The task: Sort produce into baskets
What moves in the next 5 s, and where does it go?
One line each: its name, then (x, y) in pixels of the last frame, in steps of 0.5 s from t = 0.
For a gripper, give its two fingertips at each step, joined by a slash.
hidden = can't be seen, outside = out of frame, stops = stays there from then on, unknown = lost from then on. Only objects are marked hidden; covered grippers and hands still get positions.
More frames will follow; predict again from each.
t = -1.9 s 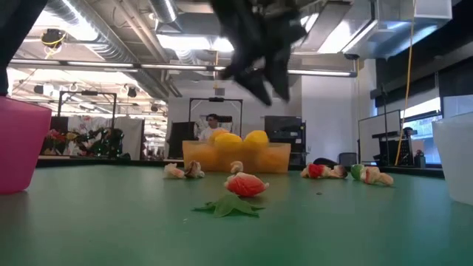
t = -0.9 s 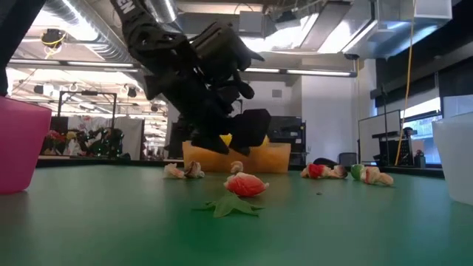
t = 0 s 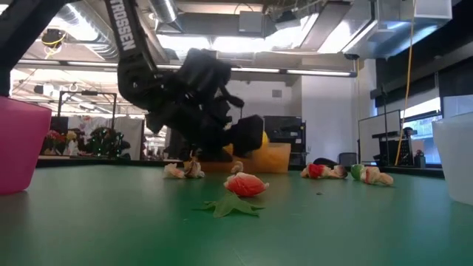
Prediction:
robot's left gripper: (235, 160)/(252, 157) (232, 173)/(244, 171) (249, 158)/(254, 157) (312, 31)/(316, 24) outside outside outside outside (349, 107)/(368, 99) (326, 152)/(341, 149) (312, 158)/(329, 157)

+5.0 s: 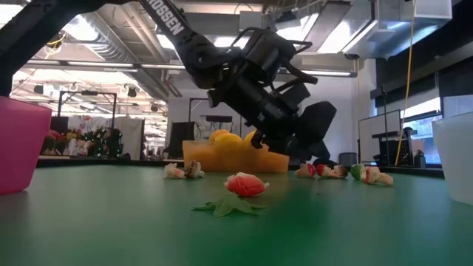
small red fruit: (309, 171) (291, 171) (283, 171) (285, 171) (285, 172) (285, 172) (285, 173) hidden hidden hidden hidden
robot's left gripper: (312, 158)/(329, 157) (302, 176)/(319, 176) (313, 129)/(325, 126) (284, 138)/(301, 134) (284, 159)/(308, 156) (279, 181)/(304, 183) (281, 182)/(297, 183) (283, 178)/(292, 178) (321, 117)/(329, 113) outside outside

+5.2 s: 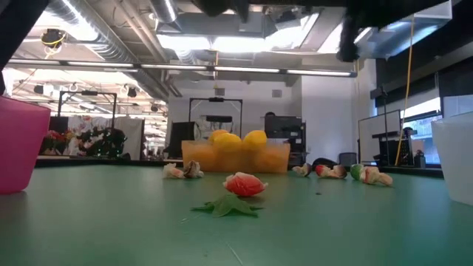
robot's left gripper: outside outside outside (384, 75)/(407, 56) (330, 118)/(341, 113) (327, 147)/(337, 145) (317, 167)/(327, 165) (299, 150)/(308, 147) (306, 154)/(315, 152) (317, 146)/(324, 139) (318, 139)/(328, 127)

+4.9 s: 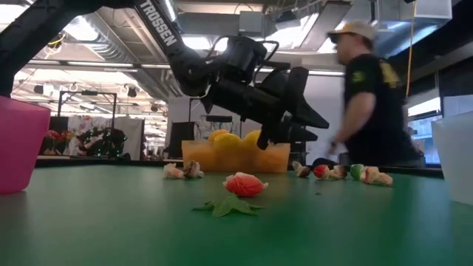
robot's left gripper: (318, 138)/(328, 127) (322, 121)/(331, 100) (313, 144)/(323, 131) (296, 154)/(309, 149) (298, 164)/(314, 162) (299, 177)/(315, 176) (303, 176)/(314, 174) (312, 112)/(320, 105) (304, 110)/(312, 103) (294, 150)/(312, 141) (289, 174)/(310, 168)
robot's right gripper: outside/(412, 1) outside outside outside outside outside outside outside outside outside/(412, 21) outside/(413, 23)

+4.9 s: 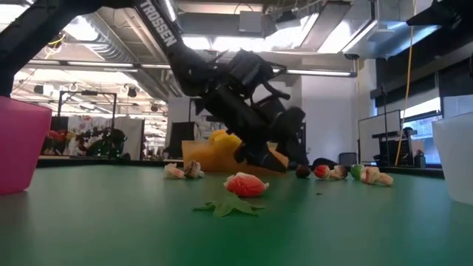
robot's left gripper: (287, 172)/(308, 166) (293, 172)/(313, 166) (296, 182)/(312, 179) (300, 179)/(308, 178) (308, 137)/(312, 135) (364, 47)/(368, 41) outside outside outside outside outside
robot's right gripper: outside/(413, 23) outside/(413, 23) outside/(413, 23) outside/(413, 23) outside/(413, 23) outside/(413, 23) outside/(413, 25) outside/(412, 29) (429, 3)/(415, 37) outside/(415, 35) outside/(416, 35)

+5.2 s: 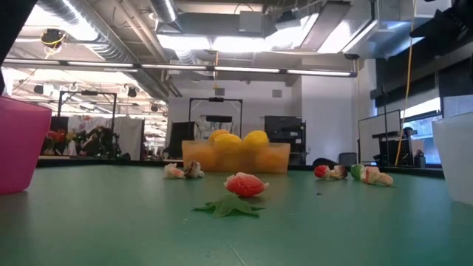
pink-stained crumpled paper: (174, 171) (174, 171) (174, 171) (174, 171) (174, 171) (174, 171) (177, 172) (181, 172) (185, 173) hidden hidden
dark-stained crumpled paper: (194, 170) (194, 170) (194, 170) (194, 170) (194, 170) (194, 170) (197, 170) (201, 170) stops
robot's left gripper: outside outside (367, 22)/outside outside (225, 3)/outside (189, 94)/(198, 84) (181, 138)/(186, 134) (185, 167)/(186, 164) (192, 180)/(194, 180) (185, 185)/(187, 187) (191, 179)/(192, 179)
robot's right gripper: outside/(416, 35) outside/(414, 34) (428, 0)/(414, 35) (428, 1)/(413, 34) (428, 1)/(412, 34) outside/(408, 30) outside/(410, 32) outside/(411, 33) outside/(411, 32) stops

